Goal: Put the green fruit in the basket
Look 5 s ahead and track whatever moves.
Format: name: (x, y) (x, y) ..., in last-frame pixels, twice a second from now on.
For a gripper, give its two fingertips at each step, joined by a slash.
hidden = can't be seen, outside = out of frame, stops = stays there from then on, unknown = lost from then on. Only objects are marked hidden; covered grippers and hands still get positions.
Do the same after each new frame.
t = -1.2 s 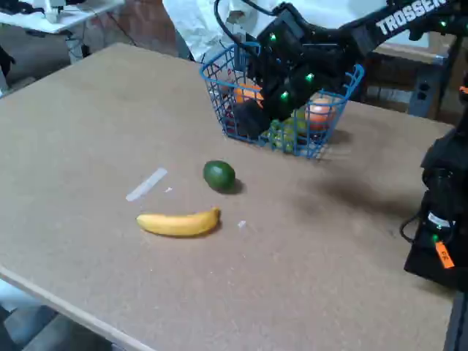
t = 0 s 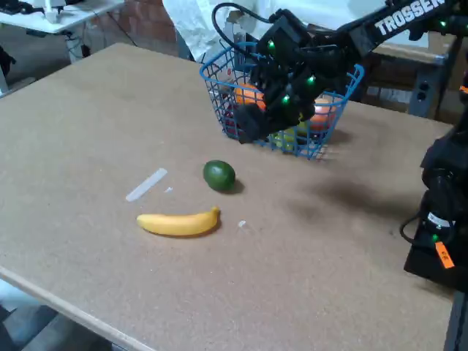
dark green lime: (219, 175) (219, 175) (219, 175) (219, 175) (219, 175) (219, 175) (219, 175) (219, 175) (219, 176) (219, 176) (214, 132)
gripper: (241, 142)/(258, 135) (234, 141)/(261, 132) (223, 149)/(252, 139) (216, 163)/(246, 152) (213, 168)/(243, 155) (207, 162)/(236, 149) (208, 179)/(237, 165) (204, 183)/(232, 170) (204, 184)/(230, 172) (210, 182)/(225, 175) (187, 156)/(202, 150)

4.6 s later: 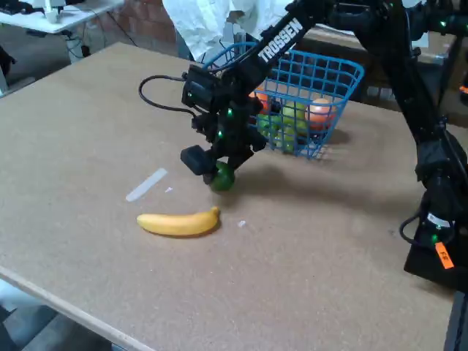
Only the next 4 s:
dark green lime: (219, 176) (212, 121) (205, 66) (249, 33) (269, 40) (269, 60) (279, 78) (293, 99) (302, 112)
gripper: (210, 181)/(225, 175) (179, 142)/(194, 136) (189, 66)/(206, 61) (250, 27)/(269, 25) (263, 46)/(281, 44) (261, 71)/(277, 68) (263, 72)/(285, 67) (261, 43)/(291, 38) outside

